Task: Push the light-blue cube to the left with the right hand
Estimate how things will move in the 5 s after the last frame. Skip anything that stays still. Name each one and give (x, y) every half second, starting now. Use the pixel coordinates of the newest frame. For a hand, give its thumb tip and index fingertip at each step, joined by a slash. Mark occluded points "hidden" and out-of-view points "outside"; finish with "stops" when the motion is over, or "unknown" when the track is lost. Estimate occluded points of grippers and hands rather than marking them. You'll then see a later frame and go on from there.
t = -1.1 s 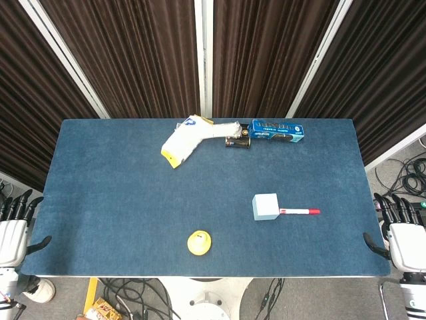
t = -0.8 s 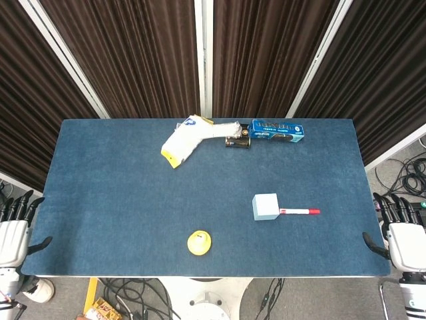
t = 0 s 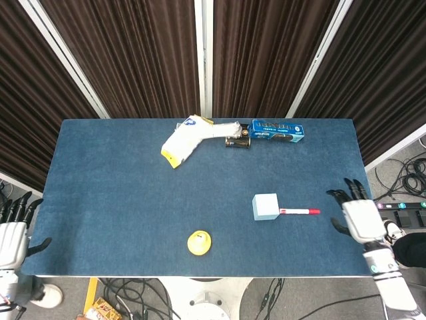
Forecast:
light-blue cube: (266, 207) (266, 207) (266, 207) (266, 207) (266, 207) (265, 207) (257, 206) (227, 203) (217, 202) (212, 201) (192, 199)
white marker with red cap: (300, 211) (300, 211) (300, 211) (300, 211) (301, 211) (303, 209) (290, 209) (259, 207) (251, 205) (244, 200) (226, 195)
right robot hand: (331, 218)/(327, 192) (310, 217)/(304, 201) (305, 217)/(300, 202) (302, 216)/(299, 204) (303, 214)/(301, 204) (306, 213)/(304, 203) (292, 213)/(289, 203) (263, 211)/(259, 201) (256, 209)/(251, 199) (248, 204)/(244, 194) (232, 200)/(227, 189)

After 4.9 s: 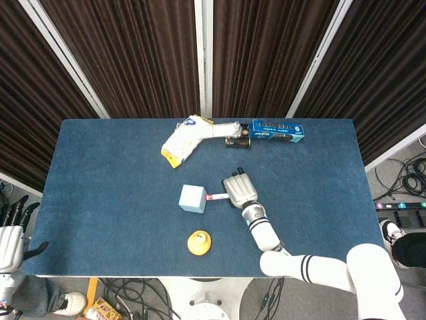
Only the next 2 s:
white marker with red cap: (224, 196) (234, 193) (273, 200) (282, 205) (282, 205)
right robot hand: (230, 201)/(225, 189) (239, 197)/(234, 186) (279, 204)/(274, 191) (295, 212)/(288, 189) (318, 211)/(313, 176)

